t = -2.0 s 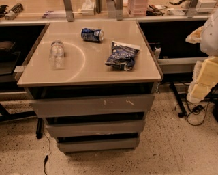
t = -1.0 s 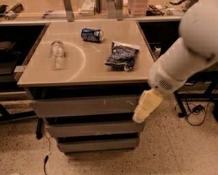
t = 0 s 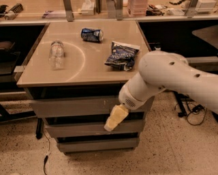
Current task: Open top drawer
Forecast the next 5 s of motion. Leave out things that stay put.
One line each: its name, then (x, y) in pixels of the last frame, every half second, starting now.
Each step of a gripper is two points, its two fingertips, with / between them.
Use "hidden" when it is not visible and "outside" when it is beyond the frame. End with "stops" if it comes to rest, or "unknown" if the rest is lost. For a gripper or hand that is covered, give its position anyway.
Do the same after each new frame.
gray top drawer: (92, 101) (92, 101) (92, 101) (92, 101) (92, 101) (92, 101) (92, 101) (92, 102) (92, 104) (92, 105) (92, 106)
robot gripper with yellow fingers: (108, 129)/(122, 97) (106, 129)/(121, 99) (107, 130)/(121, 100) (109, 127)/(123, 99) (110, 125)/(123, 97) (111, 123)/(123, 96) (111, 122)/(122, 96) (114, 115)/(119, 103) (116, 113)/(119, 104) (117, 113)/(119, 105) (117, 115)/(120, 108)

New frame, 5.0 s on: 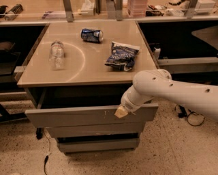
gray top drawer: (92, 106) (91, 108) (91, 110) (91, 112) (91, 115) (91, 117) (91, 119) (91, 120) (91, 122) (91, 123) (91, 124)
robot gripper with yellow fingers: (117, 115)/(120, 108) (117, 117)/(120, 109) (118, 122)/(121, 113) (120, 127)/(123, 116) (121, 132)/(123, 120) (122, 137)/(125, 124) (123, 140)/(126, 126) (124, 144)/(126, 129) (125, 146)/(127, 132) (126, 149)/(129, 134) (127, 151)/(129, 135)

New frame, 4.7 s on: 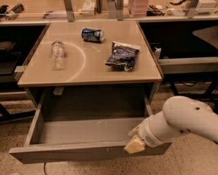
robot gripper with yellow fingers: (127, 150)/(129, 135) (127, 151)/(129, 136) (127, 152)/(129, 136) (127, 153)/(130, 137) (128, 154)/(130, 138) (128, 155)/(130, 139) (128, 156)/(130, 140) (128, 157)/(130, 140) (128, 157)/(131, 141) stops

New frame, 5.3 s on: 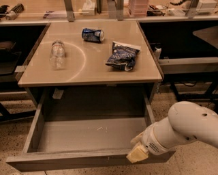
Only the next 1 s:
robot gripper with yellow fingers: (129, 159)/(131, 143) (129, 159)/(134, 141) (129, 159)/(137, 140)

